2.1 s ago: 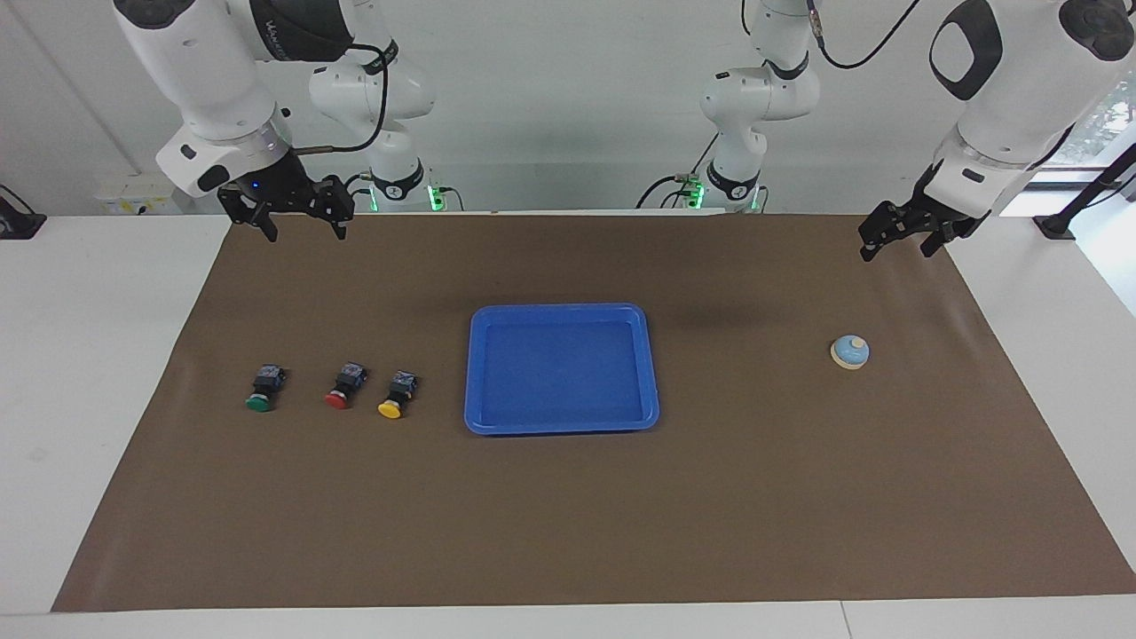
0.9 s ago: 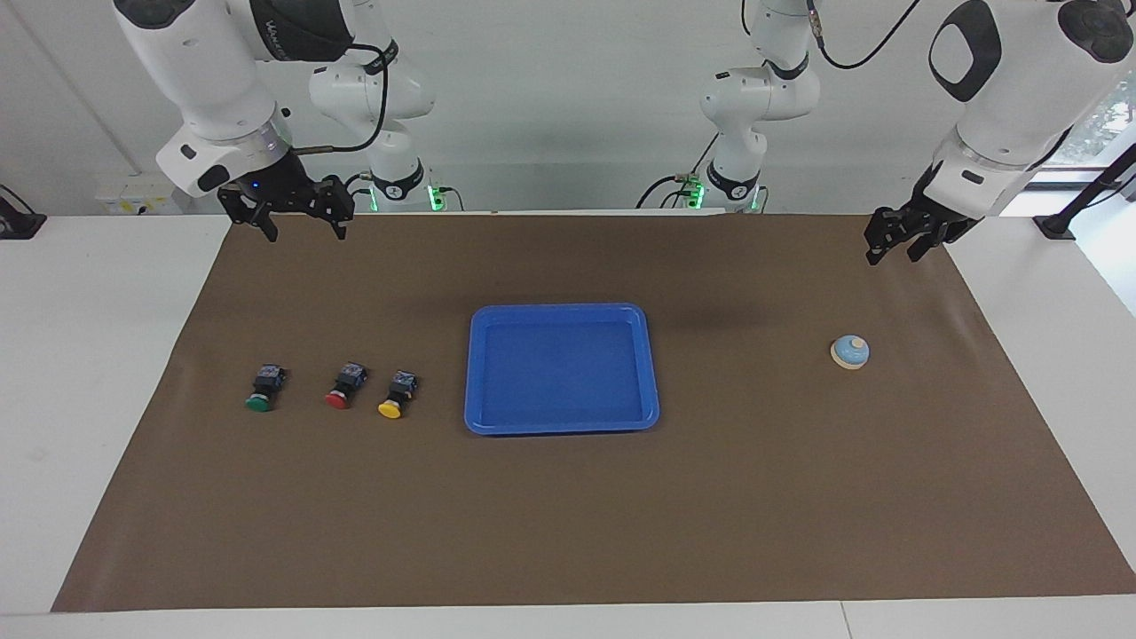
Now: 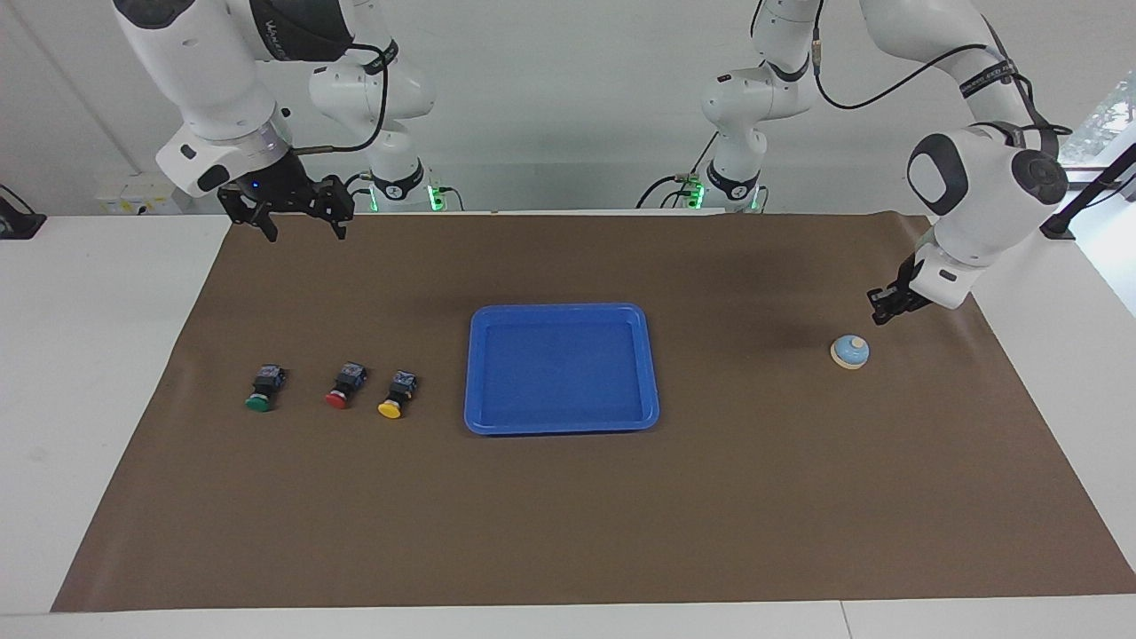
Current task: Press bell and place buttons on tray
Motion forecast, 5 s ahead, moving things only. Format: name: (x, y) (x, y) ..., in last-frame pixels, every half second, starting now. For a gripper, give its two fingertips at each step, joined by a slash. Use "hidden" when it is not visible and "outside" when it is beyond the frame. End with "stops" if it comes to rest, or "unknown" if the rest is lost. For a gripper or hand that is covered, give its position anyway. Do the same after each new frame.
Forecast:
robot's left gripper: (884, 317)/(885, 317) (874, 343)/(875, 343) (865, 344)/(865, 344) (872, 341)/(872, 341) (869, 302)/(894, 300) (870, 256)/(923, 252) stops
robot's right gripper: (275, 235)/(338, 234) (275, 235)/(338, 234) (275, 235)/(338, 234) (275, 235)/(338, 234) (275, 235)/(338, 234) (275, 235)/(338, 234) (275, 235)/(338, 234) (275, 235)/(338, 234) (272, 235)/(336, 234) (285, 242)/(347, 240) (343, 307)/(397, 310)

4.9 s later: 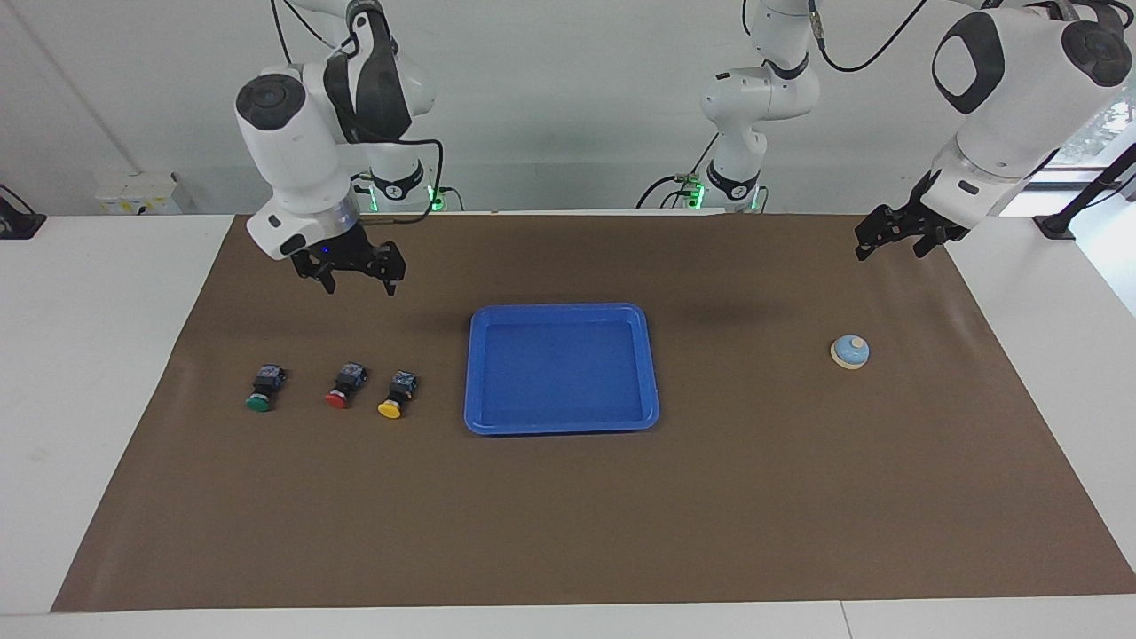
yellow push button: (396, 394) (396, 394) (396, 394) (398, 396) (407, 389) (486, 357) (508, 362) stops
robot's right gripper: (332, 288)/(388, 290) (363, 359)/(412, 363) (373, 385)/(419, 390) (393, 395)/(421, 398) (402, 389)/(424, 391) (478, 356)/(502, 355) (499, 364)/(521, 361) (499, 365)/(520, 364) (471, 354)/(519, 356) (358, 348)/(409, 358) (293, 360)/(337, 371)

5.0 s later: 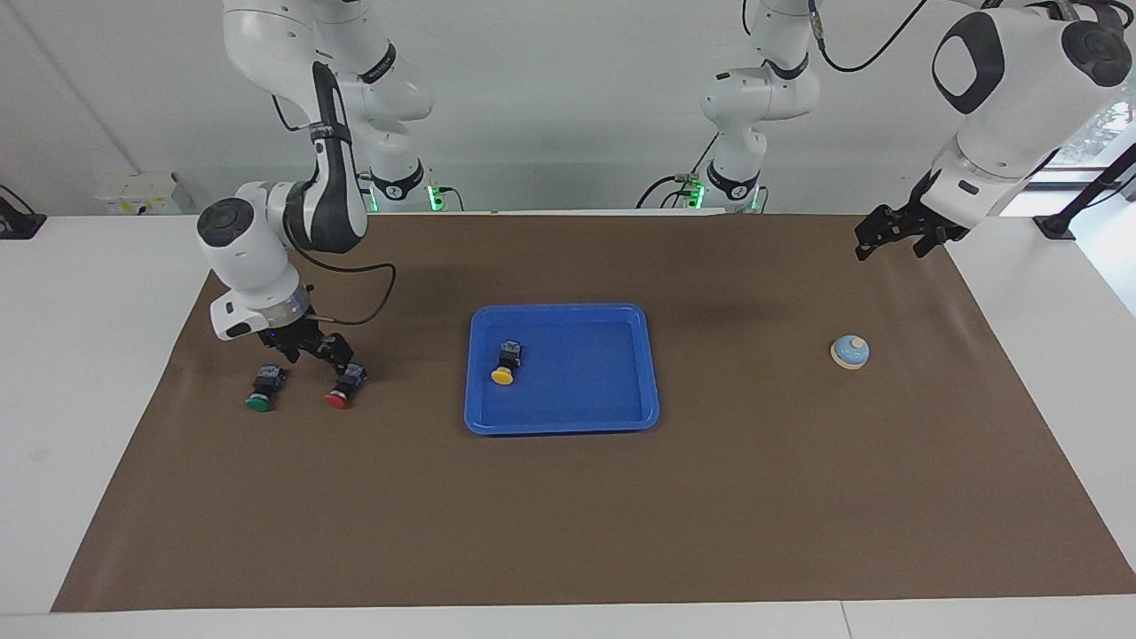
red push button: (346, 385) (346, 385) (344, 385) (350, 385) (466, 364) (542, 366) (556, 377) stops
robot's right gripper: (295, 360)/(340, 372) (312, 365)/(356, 374) (330, 373)/(363, 380) (348, 375)/(368, 378) (450, 353)/(472, 354) (544, 356)/(566, 354) (544, 374)/(564, 373) (528, 365)/(569, 368) (416, 357)/(468, 364) (244, 372)/(298, 374) (216, 369)/(267, 370)

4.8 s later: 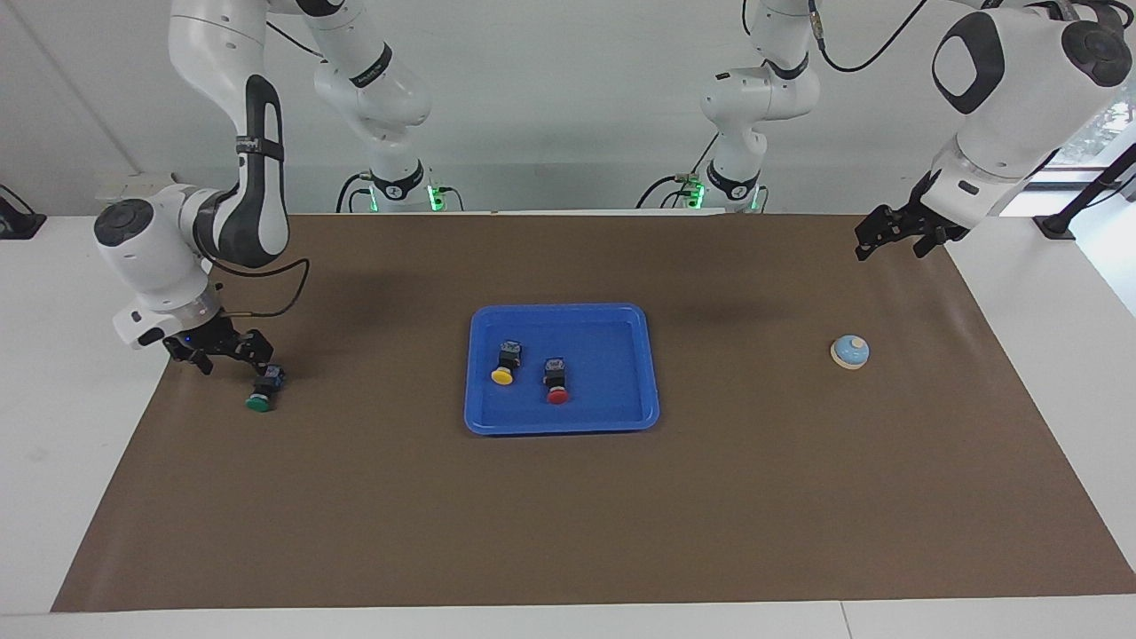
green push button: (264, 387) (264, 387) (263, 387) (271, 391) (384, 371) (528, 350) (595, 358) stops
robot's right gripper: (208, 371)/(259, 372) (224, 373)/(275, 373) (245, 380)/(286, 378) (258, 384)/(279, 383) (348, 375)/(370, 374) (534, 333)/(556, 334) (588, 356)/(609, 357) (585, 357)/(605, 358) (554, 346)/(600, 355) (404, 344)/(461, 347) (316, 284)/(377, 280)

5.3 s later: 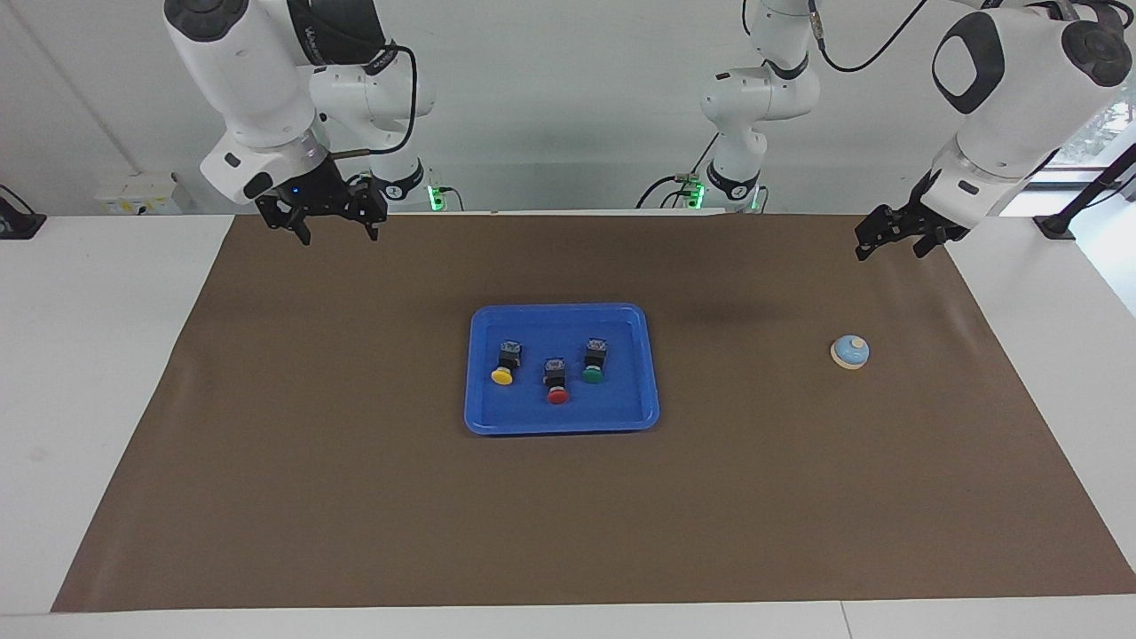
robot's left gripper: (867, 254)/(920, 249) (870, 254)/(924, 250) (873, 252)/(927, 247) (876, 250)/(931, 244) (881, 252)/(929, 246) (884, 285)/(887, 284) (865, 312)/(865, 312) (870, 334)/(871, 334) (862, 343)/(863, 342) (886, 311)/(891, 310) (864, 249)/(908, 242)
robot's right gripper: (308, 239)/(371, 235) (294, 222)/(358, 219) stops

